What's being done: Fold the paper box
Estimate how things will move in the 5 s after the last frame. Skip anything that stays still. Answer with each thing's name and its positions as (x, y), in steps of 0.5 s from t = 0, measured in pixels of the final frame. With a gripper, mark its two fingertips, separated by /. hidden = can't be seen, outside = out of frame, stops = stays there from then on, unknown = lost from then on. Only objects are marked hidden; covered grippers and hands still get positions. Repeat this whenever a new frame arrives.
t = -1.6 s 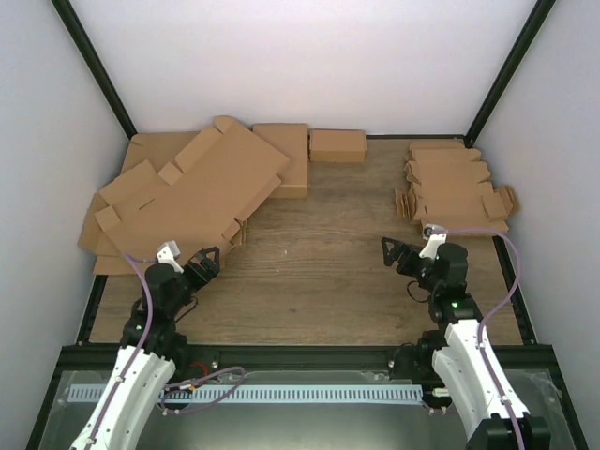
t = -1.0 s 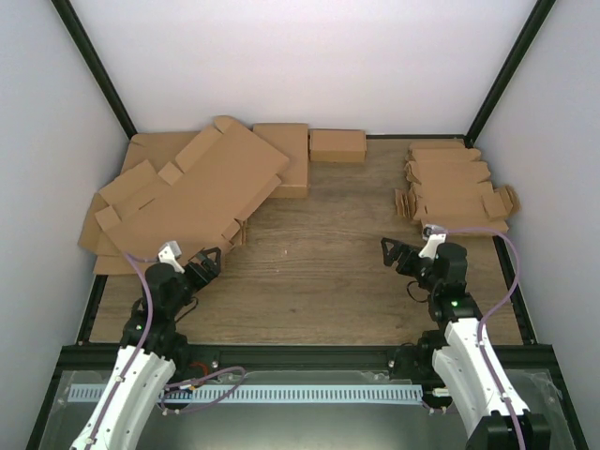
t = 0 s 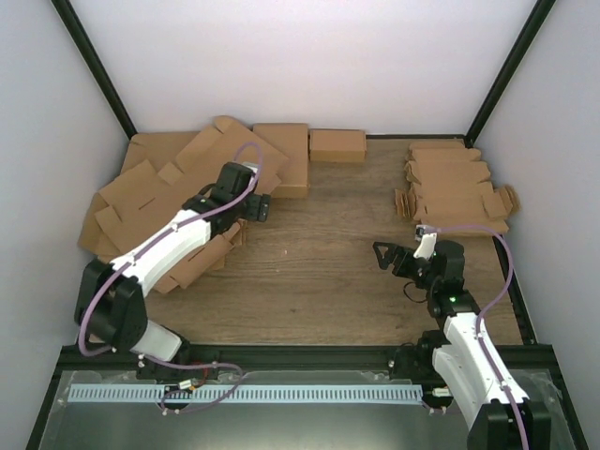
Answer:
large brown cardboard box blank: (192, 201) (193, 198) (194, 195) (216, 206) (272, 238) (289, 247) (289, 247) (289, 247) (287, 250) (287, 260) (305, 287)
robot's left gripper: (233, 194)/(265, 202) (248, 197)/(273, 207) (250, 196)/(253, 197) (254, 168)/(255, 169) (307, 238)/(338, 252) (196, 237)/(226, 222) (194, 273)/(215, 251) (206, 274)/(222, 257) (212, 235)/(212, 235) (215, 222)/(216, 222) (253, 232)/(254, 232)
robot's right gripper: (375, 244)/(399, 249) (375, 244)/(399, 249) (375, 244)/(399, 249) (375, 244)/(399, 249) (387, 227)/(413, 239) (374, 214)/(398, 221) (351, 226)/(368, 234) (344, 239)/(361, 247) (343, 251)/(359, 259) (345, 241)/(365, 246) (345, 249)/(364, 256)

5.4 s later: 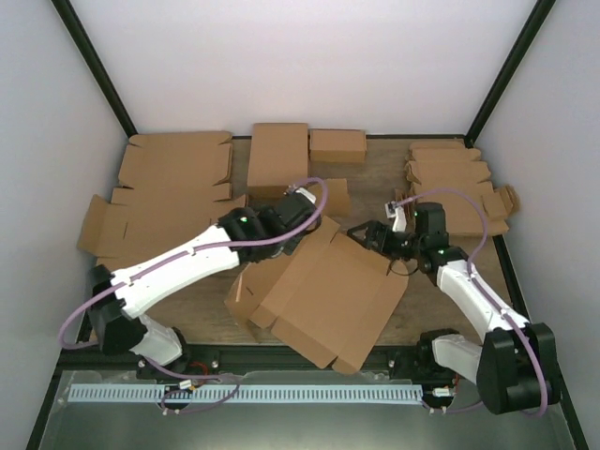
robot's left gripper: (284, 220)/(284, 220) (295, 221)/(296, 221) (300, 223)/(300, 224) (301, 225)/(302, 226) (288, 219)/(319, 236) (272, 230)/(301, 237) (286, 236)/(307, 244) (286, 239)/(304, 245) (285, 238)/(304, 245) (286, 240)/(303, 248) (287, 244)/(304, 253)
robot's right gripper: (348, 232)/(365, 241) (347, 200)/(355, 216) (322, 194)/(327, 204) (318, 201)/(320, 204) (319, 205)/(319, 205) (318, 206)/(318, 206) (318, 206)/(319, 207) (322, 210)/(329, 215) (352, 250)/(356, 252) (359, 254)/(359, 254) (353, 234)/(361, 237)

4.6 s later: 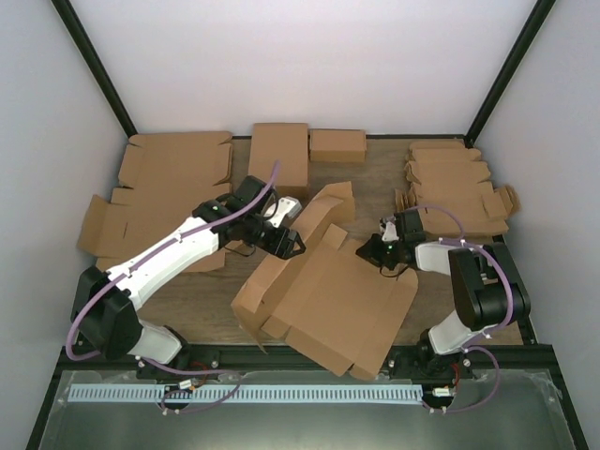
large brown cardboard box blank: (324, 288) (325, 290) (325, 291) (327, 292) (324, 298) (320, 308) (320, 317) (313, 296) (304, 293) (297, 309) (298, 309)
robot's left gripper: (287, 242)/(304, 250) (287, 243)/(304, 253) (286, 241)/(303, 252) (287, 241)/(304, 251) (287, 243)/(304, 253) (291, 246)/(307, 256) (299, 253)/(315, 268) (287, 225)/(304, 240) (278, 215)/(295, 229) (282, 228)/(299, 241) (278, 230)/(299, 247)
robot's right gripper: (357, 252)/(359, 253) (354, 225)/(363, 228) (350, 208)/(365, 205) (345, 205)/(346, 204) (343, 214)/(343, 214) (343, 230)/(343, 230) (351, 233)/(351, 233) (339, 210)/(339, 210) (330, 207)/(330, 207) (336, 227)/(336, 227) (339, 225)/(339, 225)

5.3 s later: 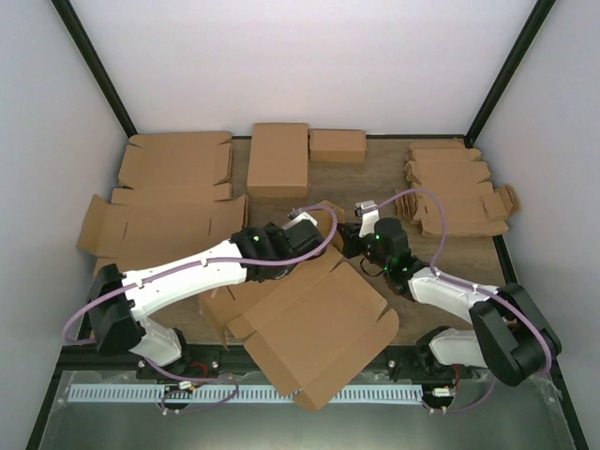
large brown cardboard box blank: (298, 307) (299, 307) (308, 283) (312, 278) (317, 286) (320, 293) (323, 296) (324, 298) (324, 298) (321, 297) (319, 296)
robot's left gripper: (273, 232)/(289, 246) (271, 242)/(275, 246) (269, 228)/(269, 229) (272, 222)/(272, 222) (280, 229)/(280, 229) (296, 245)/(297, 246) (298, 249)/(299, 250) (297, 251)/(297, 252) (297, 251)/(297, 252) (294, 252)/(295, 253) (284, 245)/(285, 246)
robot's right gripper: (338, 225)/(338, 225) (337, 223)/(337, 223) (330, 200)/(330, 200) (332, 203)/(332, 203) (331, 223)/(331, 223) (339, 235)/(340, 235) (337, 242)/(350, 238) (365, 232)/(380, 232) (329, 244)/(339, 236) (319, 238)/(330, 227) (315, 234)/(319, 228)

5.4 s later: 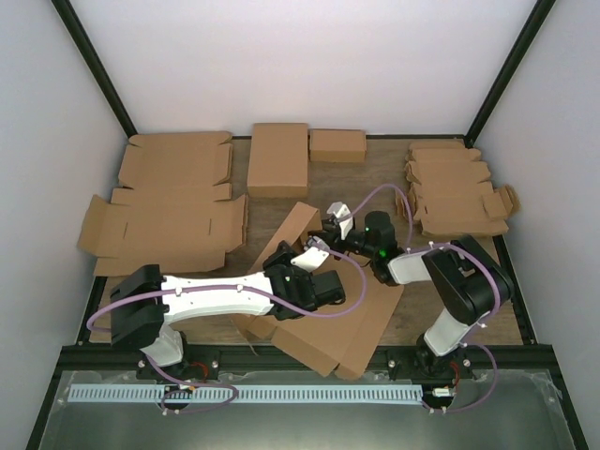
large brown cardboard box blank: (317, 294) (317, 294) (309, 293) (307, 297) (307, 297) (303, 296) (304, 294) (304, 293) (302, 289) (302, 277) (314, 246)
robot's left gripper: (284, 244)/(286, 245) (286, 244)/(289, 246) (273, 207)/(309, 222) (261, 201)/(291, 206) (280, 212)/(300, 217) (287, 214)/(304, 218) (289, 216)/(305, 219) (290, 217)/(306, 220) (290, 217)/(306, 219) (248, 166)/(278, 173) (215, 181)/(249, 184)
robot's right gripper: (309, 233)/(316, 224) (312, 223)/(313, 223) (320, 220)/(320, 219) (317, 227)/(321, 224) (315, 223)/(321, 218) (315, 213)/(316, 212) (315, 220)/(324, 214) (318, 229)/(323, 225) (320, 230)/(321, 229) (336, 220)/(337, 220) (366, 217)/(366, 217)

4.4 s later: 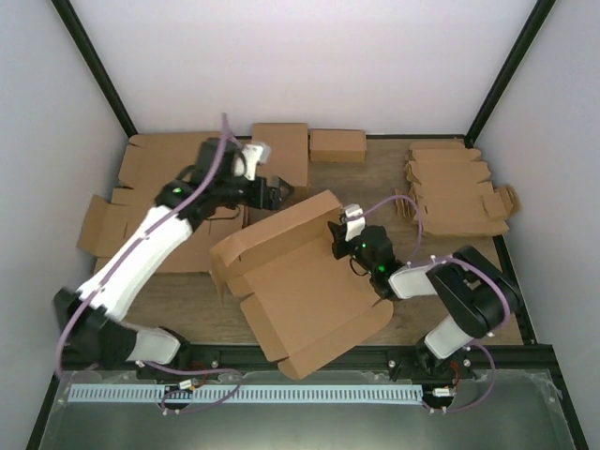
large brown cardboard box blank: (300, 283) (312, 252) (319, 236) (322, 229) (323, 231) (319, 219) (310, 221) (306, 237) (305, 236) (298, 233) (294, 234)
robot's left gripper: (265, 183)/(292, 189) (207, 172)/(243, 174) (227, 213)/(254, 217) (250, 231)/(270, 233) (254, 223)/(272, 224) (279, 224)/(279, 224) (270, 221)/(272, 222) (266, 220)/(268, 220) (259, 216)/(262, 217) (255, 216)/(256, 216) (254, 215)/(274, 219)
robot's right gripper: (329, 223)/(330, 222) (362, 215)/(363, 215) (369, 218)/(370, 219) (373, 221)/(374, 221) (375, 221)/(375, 221) (368, 219)/(375, 226) (351, 243)/(368, 252) (344, 264)/(366, 270) (349, 273)/(373, 281) (349, 241)/(373, 245) (356, 224)/(375, 233)

